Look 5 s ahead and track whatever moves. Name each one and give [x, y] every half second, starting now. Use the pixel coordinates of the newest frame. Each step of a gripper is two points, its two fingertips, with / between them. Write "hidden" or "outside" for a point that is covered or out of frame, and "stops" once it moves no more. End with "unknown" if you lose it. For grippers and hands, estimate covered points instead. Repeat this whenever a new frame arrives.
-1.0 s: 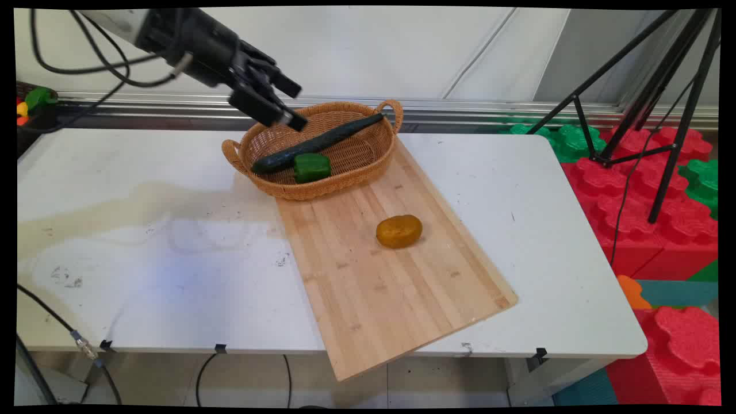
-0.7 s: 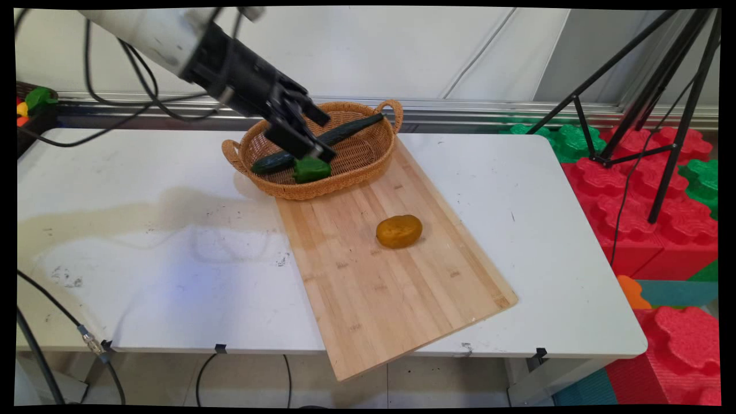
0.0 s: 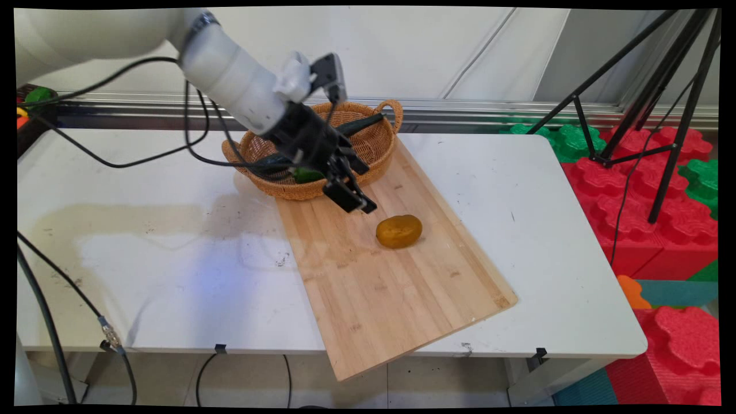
brown potato: [399, 231] [399, 231] [399, 231] [399, 231] [400, 231] [398, 226] [390, 213] [367, 184] [340, 151] [312, 117] [313, 113]
black robot gripper: [370, 208]/[363, 170] [387, 229]/[379, 192] [397, 246]/[390, 210] [401, 252]/[394, 216] [404, 247]/[397, 220] [401, 243]/[394, 215] [393, 231]/[386, 201] [370, 204]/[364, 173] [342, 171]/[336, 139] [316, 135]/[311, 106] [317, 129]/[313, 103]

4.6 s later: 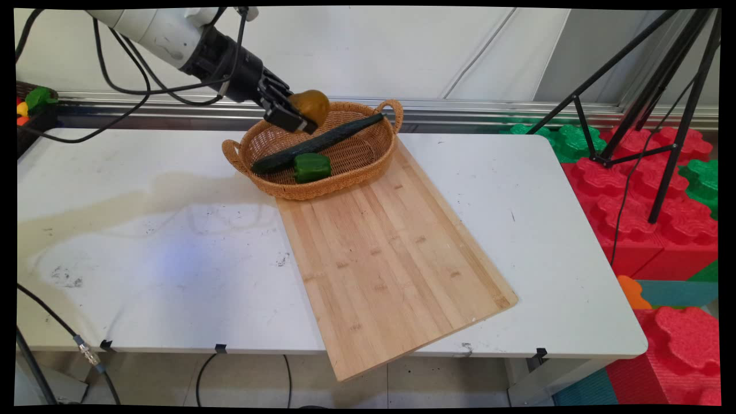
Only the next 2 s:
brown potato: [306, 110] [315, 113] [324, 116] [341, 133] [347, 151]
black robot gripper: [311, 128]/[306, 99] [319, 129]/[315, 103] [328, 131]/[324, 108] [347, 145]/[342, 123] [352, 154]/[346, 133]

